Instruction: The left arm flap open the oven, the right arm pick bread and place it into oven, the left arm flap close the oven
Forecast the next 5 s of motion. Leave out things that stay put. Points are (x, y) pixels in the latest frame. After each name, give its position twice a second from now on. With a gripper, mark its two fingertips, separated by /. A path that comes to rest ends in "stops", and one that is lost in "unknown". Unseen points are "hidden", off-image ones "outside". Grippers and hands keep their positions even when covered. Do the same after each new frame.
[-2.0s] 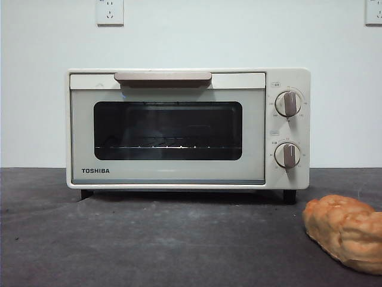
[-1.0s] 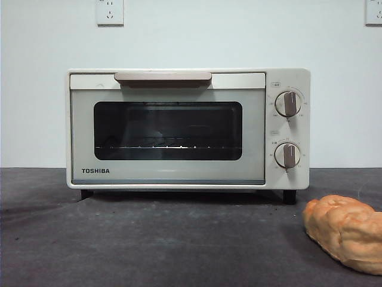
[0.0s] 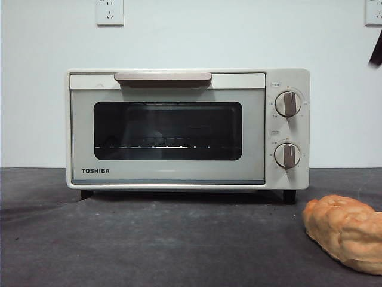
golden bread loaf: (348, 234) (348, 234) (348, 233) (347, 186) (348, 71) (352, 17) (355, 9) stops
oven door with glass window: (168, 128) (168, 128) (168, 128) (168, 128) (168, 128) (168, 128) (168, 128) (168, 128) (167, 127) (163, 132) (157, 186)
left gripper: outside outside outside outside (107, 17)/(110, 12) (130, 37)/(134, 33) (153, 66)/(157, 62) (159, 75)/(163, 72) (168, 76)/(173, 73) (175, 98)/(180, 94) (161, 122)/(168, 118)
right gripper: (372, 65)/(381, 78) (324, 176)/(380, 188) (313, 229)/(365, 219) (322, 193)/(356, 180) (321, 77)/(357, 71) (327, 19)/(364, 18) (335, 6)/(369, 7) stops

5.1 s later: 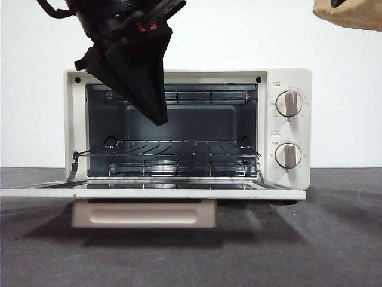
golden bread loaf: (354, 9) (346, 17) (228, 64) (171, 115) (186, 135) (191, 139) (191, 139) (191, 139) (191, 139) (191, 139) (192, 134)
oven door with glass window: (156, 194) (156, 202) (156, 202) (156, 202) (156, 202) (156, 202) (156, 202) (156, 202) (156, 202) (156, 201) (158, 177)
left gripper: (159, 125)/(166, 121) (94, 59)/(100, 54) (4, 69)/(6, 66) outside outside outside outside (10, 129)/(17, 123) (13, 202)/(20, 195) (30, 225)/(36, 219) (48, 201)/(53, 195)
right gripper: (334, 7)/(368, 7) (319, 18)/(359, 20) (196, 65)/(255, 81) (154, 108)/(190, 121) (165, 131)/(207, 139) (170, 96)/(219, 107) (172, 52)/(224, 69) outside outside outside outside

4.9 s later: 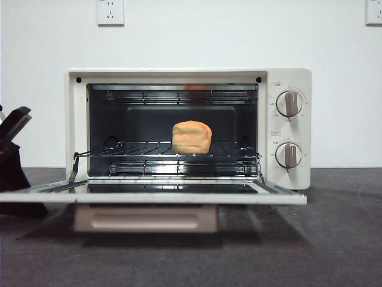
golden bread loaf: (192, 138) (193, 129) (193, 133) stops
oven door with glass window: (156, 196) (164, 134) (168, 128) stops
left gripper: (42, 218)/(47, 212) (64, 150)/(68, 146) (66, 112)/(68, 106) (51, 62)/(54, 58) (29, 1)/(32, 0) outside outside outside outside outside outside

